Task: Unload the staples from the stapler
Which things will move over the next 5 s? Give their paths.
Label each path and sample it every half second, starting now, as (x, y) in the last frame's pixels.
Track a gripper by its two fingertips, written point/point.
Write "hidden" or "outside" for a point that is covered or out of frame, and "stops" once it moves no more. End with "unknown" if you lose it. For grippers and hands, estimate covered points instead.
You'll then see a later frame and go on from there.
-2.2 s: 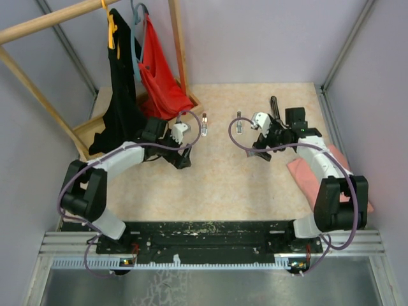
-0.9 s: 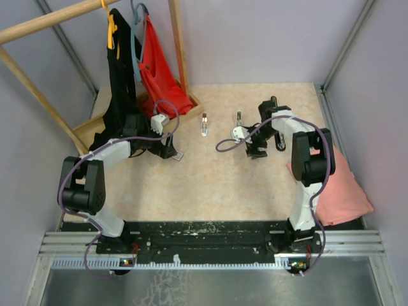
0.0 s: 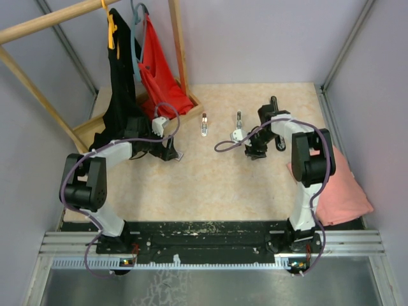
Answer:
red and white staple box sleeve: (177, 155) (177, 155) (177, 155) (178, 155) (184, 157) (190, 159) (195, 159) (199, 159) (201, 159) (204, 159) (206, 160)
small tray of grey staples: (252, 152) (251, 152) (249, 152) (245, 153) (236, 155) (228, 158) stops
left gripper: (170, 160)/(178, 155) (170, 161)/(178, 156) (170, 162)/(178, 157) (172, 162)/(180, 157) (180, 164)/(188, 160) (189, 165)/(196, 162) (194, 166)/(201, 163) (197, 167)/(204, 165) (200, 166)/(207, 163) (203, 165)/(210, 163) (205, 166)/(212, 164)
right gripper: (253, 159)/(248, 152) (251, 159)/(246, 151) (248, 159)/(244, 151) (243, 160)/(239, 152) (233, 162)/(230, 154) (226, 164)/(222, 156) (231, 164)/(223, 157) (234, 165)/(227, 158) (231, 167)/(226, 159) (228, 167)/(224, 159) (225, 165)/(223, 157)

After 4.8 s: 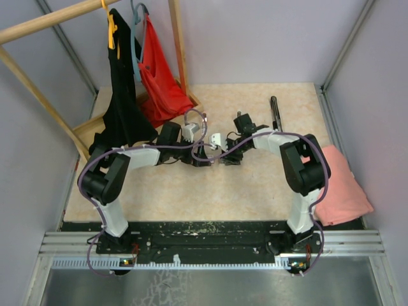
right gripper: (226, 165)/(223, 157) (224, 164)/(222, 157) (224, 165)/(221, 157) (223, 165)/(221, 157) (222, 164)/(220, 157) (222, 165)/(220, 157) (224, 165)/(221, 158) (233, 161)/(229, 157) (236, 163)/(233, 160) (234, 163)/(233, 160) (232, 162)/(230, 159)

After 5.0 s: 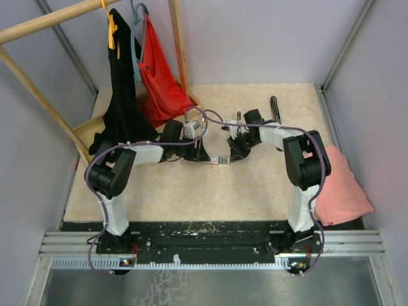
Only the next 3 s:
small tray of grey staples: (222, 160) (214, 161) hidden hidden hidden hidden hidden
left gripper: (205, 162)/(211, 159) (205, 162)/(211, 159) (205, 162)/(211, 159) (205, 162)/(212, 160) (198, 161)/(204, 157) (183, 159)/(191, 150) (168, 157)/(177, 144)
right gripper: (231, 162)/(230, 159) (222, 163)/(221, 160) (220, 163)/(219, 160) (222, 160)/(220, 158) (232, 158)/(230, 151) (247, 156)/(243, 143) (261, 154)/(257, 134)

